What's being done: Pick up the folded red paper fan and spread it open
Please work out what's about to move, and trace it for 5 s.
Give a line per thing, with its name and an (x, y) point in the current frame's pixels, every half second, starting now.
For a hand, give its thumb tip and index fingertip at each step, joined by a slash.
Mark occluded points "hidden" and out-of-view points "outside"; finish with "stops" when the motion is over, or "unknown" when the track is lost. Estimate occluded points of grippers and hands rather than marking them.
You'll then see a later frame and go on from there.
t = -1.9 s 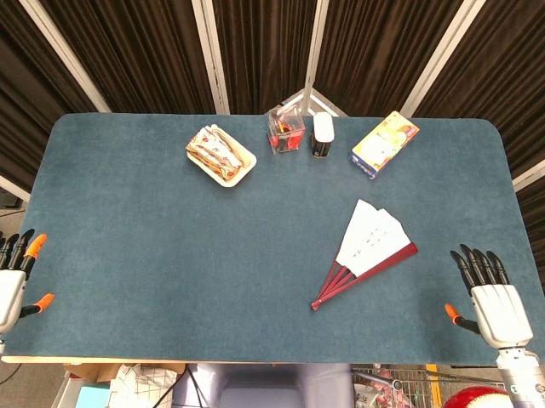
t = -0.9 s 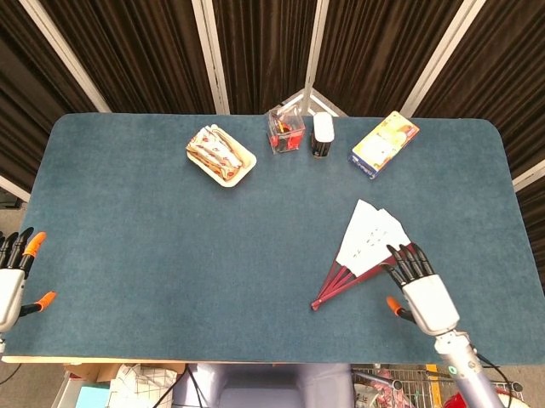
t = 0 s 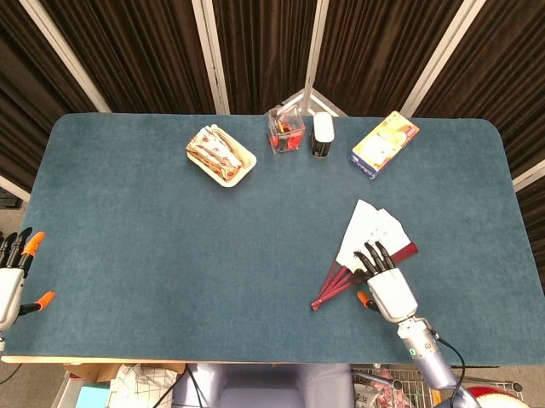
red and white folding paper fan: (369, 247) (369, 247) (369, 250) (361, 248) (342, 236) (317, 211) (282, 210) (263, 214) (258, 217) stops
left robot hand: (54, 292)/(43, 233) (53, 291)/(42, 232) (53, 290)/(41, 231) (53, 289)/(40, 230) (52, 288)/(38, 229) (53, 277)/(37, 216) (72, 241)/(59, 184) (111, 201)/(108, 156) (159, 197)/(161, 157) (200, 209)/(200, 165) (231, 223)/(228, 177)
right robot hand: (359, 292)/(356, 271) (354, 292)/(351, 271) (347, 293)/(344, 275) (340, 277)/(339, 265) (327, 241)/(330, 232) (303, 201)/(309, 197) (270, 199)/(276, 194) (253, 205)/(259, 199) (248, 206)/(254, 202) stops

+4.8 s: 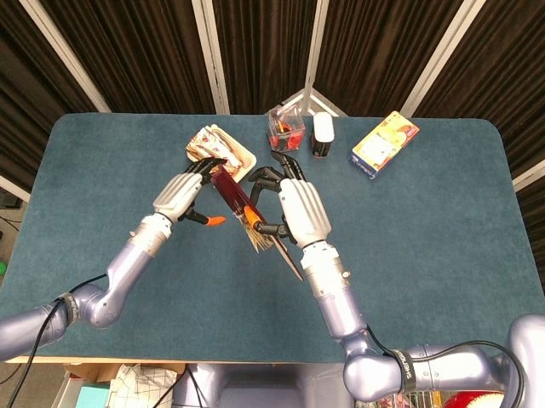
red and white folding paper fan: (255, 219) (261, 218) (257, 218) (254, 217) (264, 213) (298, 199) (317, 189) (320, 199) (346, 212) (348, 230) (338, 247)
left robot hand: (224, 218)/(221, 172) (243, 229)/(238, 186) (246, 224)/(244, 194) (252, 232)/(250, 204) (236, 218)/(232, 203) (200, 211)/(196, 202) (184, 207)/(181, 199) (184, 212)/(182, 205) (189, 213)/(181, 213) (184, 217)/(176, 217) (176, 220)/(171, 203)
right robot hand: (245, 207)/(253, 203) (251, 204)/(259, 201) (248, 206)/(256, 202) (245, 204)/(253, 201) (267, 198)/(275, 192) (313, 195)/(319, 188) (345, 196)/(350, 189) (357, 209)/(362, 202) (356, 224)/(361, 219) (348, 246)/(353, 239) (341, 280)/(343, 258)

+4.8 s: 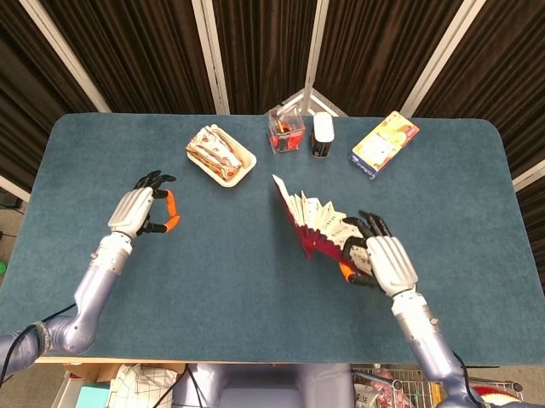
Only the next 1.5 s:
red and white folding paper fan: (338, 237) (337, 261) (337, 266) (337, 266)
left robot hand: (179, 217)/(173, 215) (171, 226)/(169, 186) (148, 233)/(145, 180) (84, 271)/(73, 211)
right robot hand: (341, 263)/(346, 256) (341, 306)/(340, 261) (371, 306)/(363, 250) (450, 295)/(469, 241)

